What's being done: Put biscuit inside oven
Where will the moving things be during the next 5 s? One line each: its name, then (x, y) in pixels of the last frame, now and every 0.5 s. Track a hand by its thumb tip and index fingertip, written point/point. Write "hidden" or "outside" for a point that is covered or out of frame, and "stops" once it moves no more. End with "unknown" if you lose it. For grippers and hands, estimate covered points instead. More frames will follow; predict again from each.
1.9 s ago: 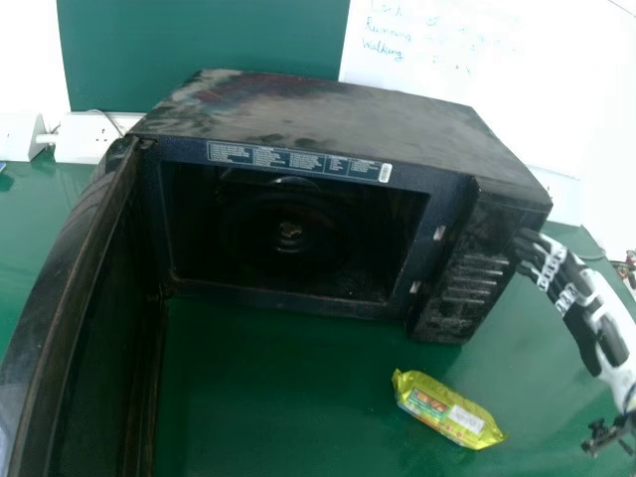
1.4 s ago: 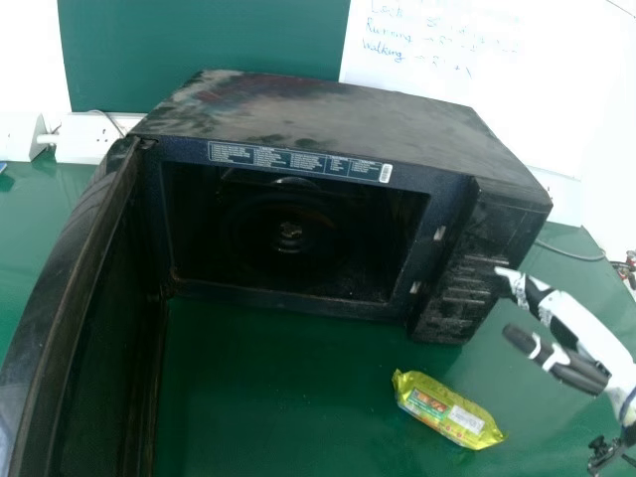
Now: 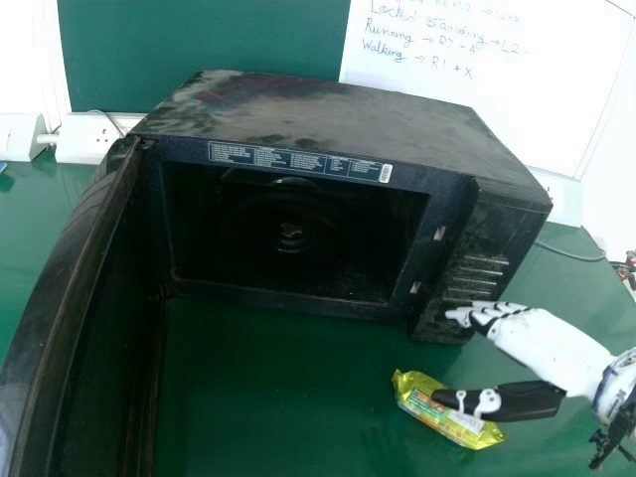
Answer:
black oven door: (87, 333) (87, 333) (87, 333) (87, 333) (87, 333) (87, 333) (91, 333) (105, 335) (112, 336) stops
left robot hand: outside outside outside outside outside outside outside (20, 390)/(60, 347) (14, 392)/(63, 337) (11, 393)/(61, 336) (5, 397)/(60, 338)
right robot hand: (433, 396)/(446, 314) (426, 407)/(439, 328) (425, 409)/(444, 340) (427, 406)/(450, 345) (425, 419)/(447, 364) (423, 432)/(443, 383) (422, 437)/(447, 384) (429, 430)/(451, 387) (431, 426)/(451, 385) (428, 423)/(452, 376) (427, 424)/(453, 373)

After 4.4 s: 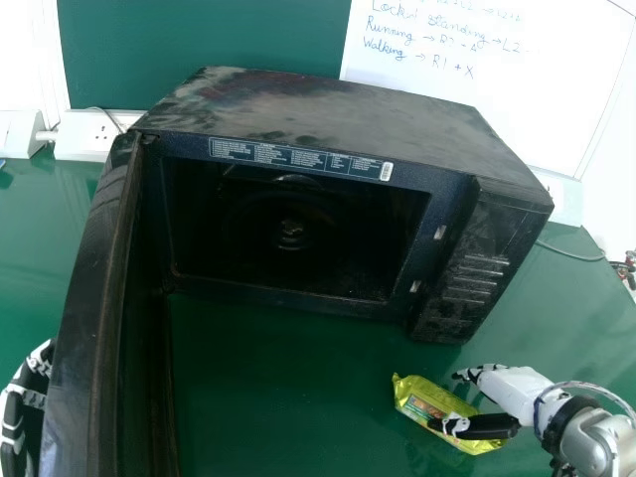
yellow-green biscuit packet: (446, 414) (446, 414) (446, 414) (447, 410) (449, 406) (449, 400) (449, 391) (448, 383) (444, 359) (418, 342) (384, 328)
left robot hand: (13, 393)/(62, 336) (5, 397)/(61, 339) (3, 397)/(60, 337) (2, 401)/(50, 329) (1, 405)/(41, 322) (0, 407)/(36, 317) (0, 405)/(38, 315) (0, 402)/(39, 314) (0, 399)/(43, 311) stops
right robot hand: (428, 423)/(452, 377) (427, 423)/(453, 373) (424, 426)/(450, 374) (426, 419)/(455, 378) (428, 411)/(459, 382) (430, 401)/(463, 382) (432, 388)/(465, 376) (434, 375)/(467, 370) (441, 341)/(460, 353) (421, 316)/(444, 334) (385, 307)/(407, 314)

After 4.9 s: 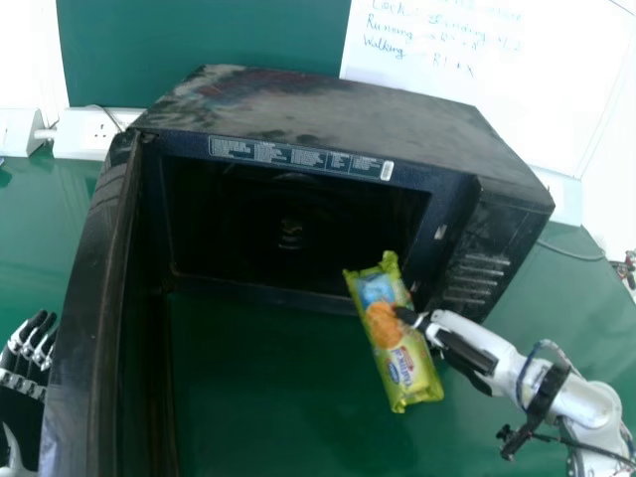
yellow-green biscuit packet: (394, 333) (348, 307) (322, 290) (312, 266) (310, 238) (309, 228) (310, 226) (311, 224) (314, 223) (317, 222) (321, 219)
left robot hand: (0, 399)/(44, 311) (0, 403)/(49, 317) (0, 403)/(52, 318) (0, 405)/(55, 319) (0, 405)/(56, 320) (0, 406)/(57, 321) (0, 407)/(61, 323) (0, 407)/(65, 325) stops
right robot hand: (396, 311)/(416, 320) (344, 289)/(369, 290) (315, 269)/(340, 270) (304, 248)/(331, 245) (302, 218)/(329, 220) (302, 206)/(327, 214) (302, 205)/(327, 213) (302, 205)/(327, 213) (304, 203)/(329, 213) (305, 203)/(331, 211) (307, 202)/(333, 208)

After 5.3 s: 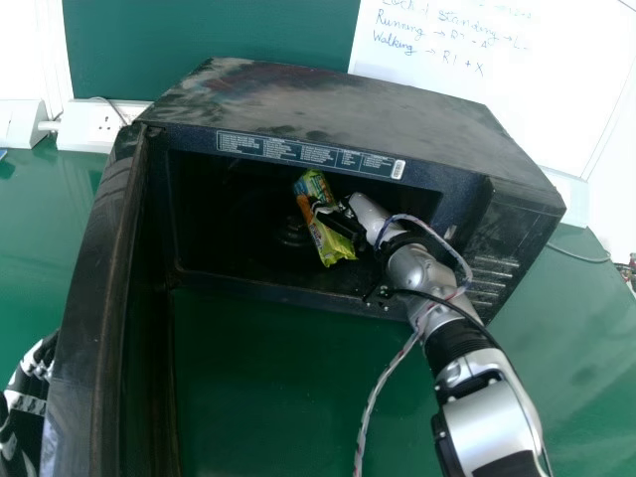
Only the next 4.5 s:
yellow-green biscuit packet: (324, 218) (326, 216) (303, 219) (285, 233) (287, 238) (294, 241) (303, 243) (312, 246) (309, 246) (303, 246)
black oven door: (112, 336) (112, 336) (112, 336) (112, 336) (112, 336) (120, 335) (129, 335) (138, 334) (135, 335) (129, 336)
left robot hand: (0, 395)/(62, 329) (3, 394)/(58, 331) (25, 399)/(66, 335) (37, 406)/(72, 338) (37, 409)/(72, 340) (35, 408)/(73, 338) (32, 405)/(73, 336) (29, 403)/(73, 334) (34, 399)/(76, 332) (41, 394)/(80, 329)
right robot hand: (309, 200)/(335, 206) (310, 198)/(336, 205) (310, 201)/(341, 191) (310, 202)/(344, 181) (309, 195)/(345, 173) (337, 211)/(365, 183) (371, 235)/(390, 198) (405, 258)/(415, 213) (458, 261)/(441, 233) (514, 260)/(467, 255)

